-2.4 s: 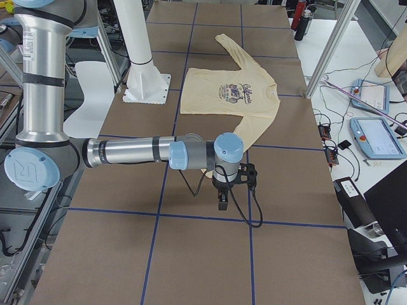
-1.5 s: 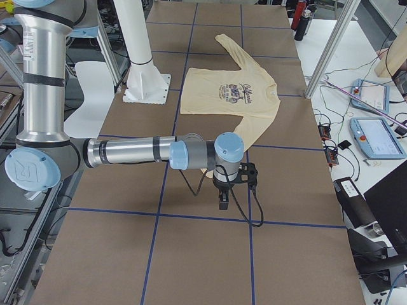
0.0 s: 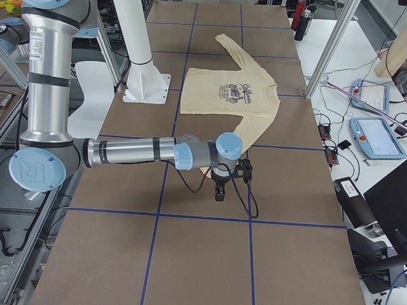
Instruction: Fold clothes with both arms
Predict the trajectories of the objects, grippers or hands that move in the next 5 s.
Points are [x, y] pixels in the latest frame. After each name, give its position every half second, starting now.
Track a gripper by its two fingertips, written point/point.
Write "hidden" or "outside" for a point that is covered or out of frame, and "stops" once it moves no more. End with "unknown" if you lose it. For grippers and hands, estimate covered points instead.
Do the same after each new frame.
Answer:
robot's right gripper: [217, 177]/[218, 197] [218, 164]/[216, 182] [216, 167]/[213, 183] [215, 167]/[212, 183] [214, 169]/[211, 182] [212, 174]/[211, 178] [216, 162]/[216, 162] [234, 125]/[234, 125] [244, 99]/[244, 99] [255, 84]/[255, 84] [260, 72]/[260, 72]

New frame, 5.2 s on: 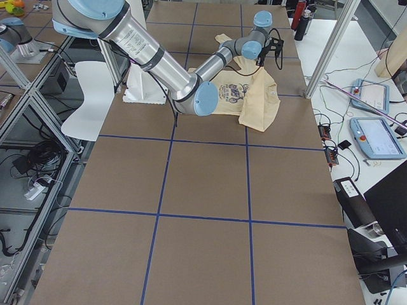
robot's left gripper: outside outside outside outside outside outside outside/[228, 1] [232, 11]/[229, 16] [229, 24]/[227, 27] [225, 29]/[223, 32] [224, 32]/[223, 34]
robot's right gripper: [261, 66]/[261, 66] [258, 55]/[258, 55] [255, 50]/[255, 51] [250, 49]/[250, 49] [252, 52]/[252, 53] [254, 45]/[253, 52] [254, 44]/[250, 57] [248, 70]/[243, 83] [246, 86]/[240, 98] [245, 98]/[238, 110] [242, 107]/[236, 119]

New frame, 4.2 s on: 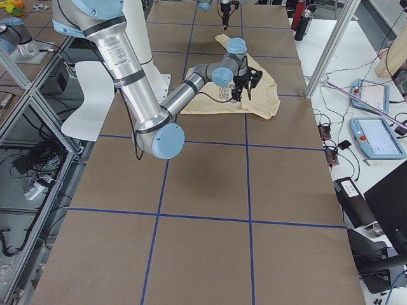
robot's left gripper: [227, 27]/[225, 30] [224, 30]/[223, 32] [224, 33]/[222, 35] [224, 34]/[223, 36] [224, 34]/[223, 36] [224, 35]/[224, 35] [232, 31]/[232, 32] [242, 40]/[242, 40] [247, 45]/[247, 45] [253, 56]/[253, 56] [257, 70]/[257, 70]
robot's right gripper: [246, 90]/[239, 101] [244, 104]/[237, 115] [242, 108]/[235, 119] [242, 108]/[235, 119] [242, 107]/[235, 119] [242, 107]/[236, 119] [243, 112]/[236, 124] [242, 124]/[236, 136] [243, 129]/[236, 141] [244, 133]/[237, 145] [245, 140]/[239, 153]

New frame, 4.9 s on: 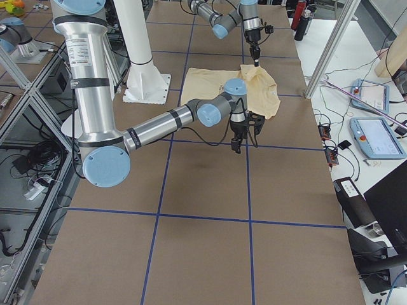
robot's left gripper: [256, 68]/[256, 68] [257, 82]/[257, 82] [257, 86]/[260, 88] [248, 71]/[251, 72] [234, 53]/[236, 52] [233, 51]/[234, 51] [233, 51]/[235, 52] [233, 52]/[234, 52] [232, 52]/[234, 53] [232, 53]/[234, 53] [227, 54]/[230, 55]
robot's right gripper: [245, 139]/[239, 153] [245, 141]/[238, 155] [245, 141]/[238, 155] [239, 129]/[230, 142] [215, 112]/[205, 123] [195, 105]/[184, 115] [189, 101]/[178, 110] [187, 105]/[177, 113] [187, 107]/[178, 114] [183, 111]/[183, 111] [183, 109]/[182, 109]

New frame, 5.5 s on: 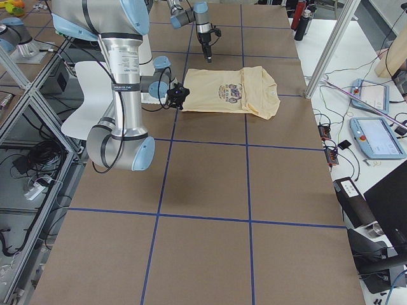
robot's left gripper: [207, 59]/[209, 63] [198, 61]/[200, 65] [189, 65]/[192, 70] [187, 68]/[189, 72] [189, 68]/[191, 72] [189, 68]/[191, 71] [190, 70]/[190, 70] [190, 66]/[190, 66] [186, 58]/[186, 58] [186, 54]/[187, 54] [209, 53]/[209, 53]
robot's right gripper: [182, 109]/[182, 109] [182, 109]/[182, 109] [182, 108]/[182, 108] [182, 108]/[182, 108] [182, 108]/[181, 108] [182, 108]/[181, 108] [182, 108]/[181, 108] [181, 107]/[181, 107] [175, 102]/[174, 103] [178, 97]/[178, 97] [201, 94]/[201, 94]

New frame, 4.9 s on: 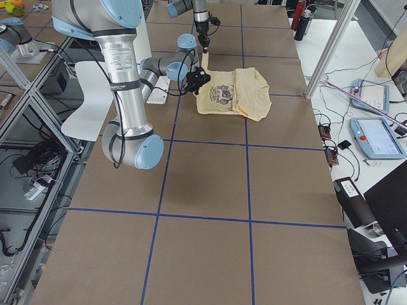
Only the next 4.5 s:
yellow long-sleeve shirt: [232, 92] [236, 92] [240, 91] [243, 91] stops
robot's left gripper: [205, 53]/[205, 53] [221, 49]/[221, 50] [232, 50]/[232, 50] [237, 50]/[237, 50] [244, 54]/[244, 54] [253, 59]/[253, 59] [257, 63]/[257, 63] [258, 63]/[258, 64] [259, 62]/[260, 63] [260, 59]/[261, 59]
robot's right gripper: [197, 94]/[196, 94] [220, 96]/[220, 96] [240, 98]/[240, 98] [254, 97]/[254, 97] [258, 102]/[258, 102] [260, 110]/[260, 110] [261, 112]/[261, 112] [262, 113]/[262, 114] [268, 106]/[263, 111] [261, 99]/[252, 107]

